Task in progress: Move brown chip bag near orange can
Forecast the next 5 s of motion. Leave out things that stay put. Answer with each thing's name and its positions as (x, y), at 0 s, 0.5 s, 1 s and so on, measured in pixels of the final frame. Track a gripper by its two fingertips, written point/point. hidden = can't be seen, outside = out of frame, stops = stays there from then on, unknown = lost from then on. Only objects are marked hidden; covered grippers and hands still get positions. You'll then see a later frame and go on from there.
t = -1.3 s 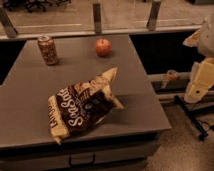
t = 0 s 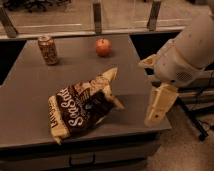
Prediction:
brown chip bag: (82, 105) (82, 105) (82, 105) (81, 106) (78, 111) (79, 109) (79, 96) (80, 80) (76, 65) (72, 63) (69, 62)
robot gripper: (149, 124)/(139, 64) (130, 127)/(122, 66) (110, 129)/(104, 67) (95, 129)/(90, 74) (89, 124)/(84, 92) (89, 113)/(86, 98) (86, 93)/(86, 87) (85, 75)/(85, 69) (79, 58)/(80, 54) (75, 56)/(76, 52) (72, 56)/(73, 51)

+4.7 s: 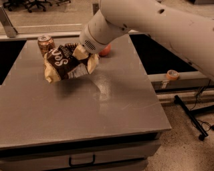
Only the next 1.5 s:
brown chip bag: (71, 62) (68, 62) (65, 66) (69, 68)
robot gripper: (73, 56)/(74, 51) (71, 56)/(72, 51) (68, 58)/(69, 54) (63, 70)/(71, 52)

